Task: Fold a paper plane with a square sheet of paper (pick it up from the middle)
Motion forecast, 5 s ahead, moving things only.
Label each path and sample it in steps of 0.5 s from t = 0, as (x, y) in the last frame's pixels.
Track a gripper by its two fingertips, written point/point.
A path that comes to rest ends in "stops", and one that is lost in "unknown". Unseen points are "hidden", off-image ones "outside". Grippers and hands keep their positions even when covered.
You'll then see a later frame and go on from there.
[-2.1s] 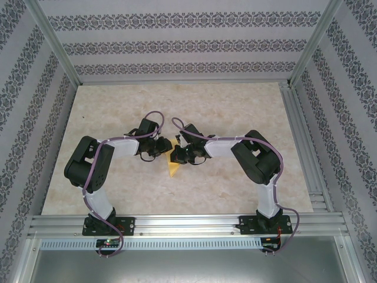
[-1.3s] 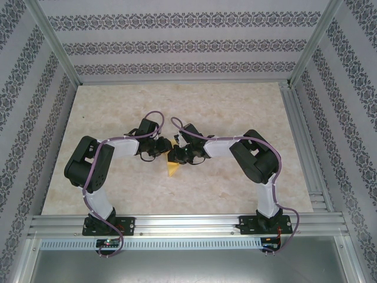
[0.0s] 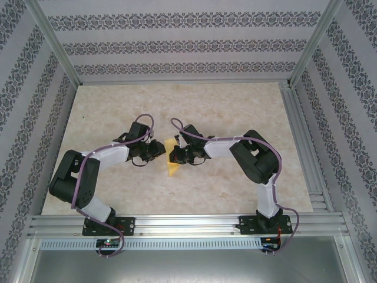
robot's left gripper: (162, 154)/(165, 152) (167, 159)/(168, 158) (168, 160)/(169, 160) (167, 161)/(168, 161) (168, 161)/(168, 161) (168, 161)/(168, 161) (168, 161)/(169, 161) (170, 159)/(171, 158) (170, 163)/(171, 163) stops
robot's right gripper: (170, 162)/(170, 162) (170, 162)/(170, 162) (171, 161)/(171, 161) (171, 161)/(171, 161) (171, 160)/(171, 160) (175, 163)/(175, 163) (177, 164)/(177, 164) (177, 164)/(177, 164) (176, 163)/(176, 163) (174, 165)/(174, 165) (173, 169)/(173, 169)

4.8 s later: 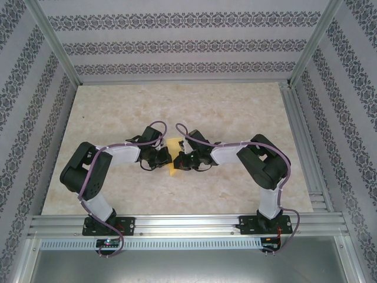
robot's right gripper: (173, 168)/(174, 168) (173, 168)/(173, 168) (171, 172)/(171, 172) (170, 172)/(170, 172) (169, 174)/(170, 174) (168, 174)/(169, 174) (170, 174)/(171, 174) (179, 156)/(180, 156) (178, 162)/(178, 162) stops

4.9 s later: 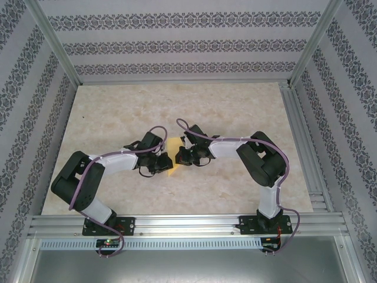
yellow folded paper: (176, 153) (176, 152) (177, 152) (177, 152) (177, 152) (178, 150) (179, 148) (180, 146) (194, 136) (195, 144) (195, 149)
robot's left gripper: (170, 168)/(172, 167) (170, 170)/(171, 170) (169, 170)/(170, 170) (169, 170)/(171, 169) (168, 158)/(175, 156) (167, 158)/(173, 155) (166, 157)/(171, 155) (164, 158)/(171, 155) (155, 145)/(170, 140) (157, 143)/(174, 142) (169, 148)/(184, 156)
robot's right gripper: (176, 163)/(176, 163) (176, 163)/(176, 163) (182, 159)/(182, 159) (189, 150)/(191, 151) (186, 146)/(193, 149) (180, 152)/(187, 155) (177, 155)/(182, 157) (180, 153)/(180, 153) (193, 136)/(193, 136) (193, 141)/(193, 141) (194, 148)/(194, 148)

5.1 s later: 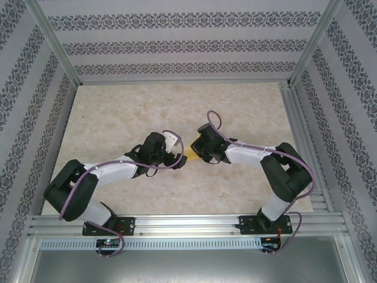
robot's left gripper: (171, 148)/(185, 157) (180, 156)/(188, 165) (184, 156)/(189, 164) (187, 157)/(189, 160) (188, 159)/(189, 160) (190, 159)/(191, 160) (190, 159)/(191, 159) (189, 160)/(190, 160) (189, 159)/(190, 159) (187, 158)/(190, 158) (190, 158)/(192, 158)
robot's right gripper: (194, 149)/(194, 149) (195, 153)/(195, 153) (193, 152)/(193, 152) (192, 150)/(194, 153) (202, 141)/(207, 147) (199, 148)/(205, 152) (195, 147)/(200, 151) (196, 147)/(200, 151) (197, 150)/(200, 153) stops

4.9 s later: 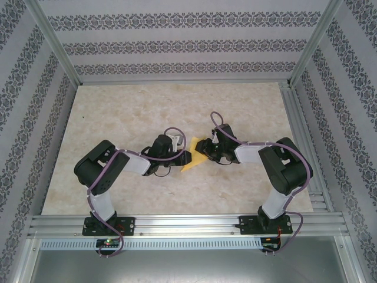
robot's right gripper: (196, 149)/(201, 153) (196, 149)/(202, 153) (196, 149)/(203, 153) (197, 150)/(203, 154) (197, 150)/(203, 154) (197, 149)/(203, 154) (199, 151)/(203, 154) (199, 151)/(203, 154) (200, 152)/(203, 154) (199, 147)/(202, 149) (192, 152)/(193, 152)

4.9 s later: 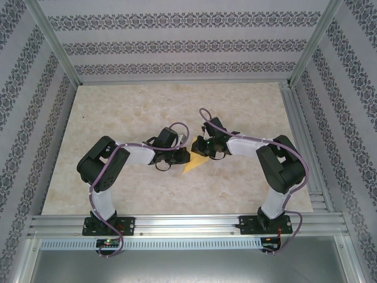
robot's left gripper: (189, 160)/(190, 160) (189, 160)/(190, 160) (188, 156)/(190, 156) (191, 163)/(194, 163) (189, 165)/(191, 164) (190, 165)/(192, 164) (188, 167)/(191, 167) (186, 168)/(189, 167) (187, 168)/(190, 168) (192, 162)/(194, 162) (190, 165)/(191, 165)

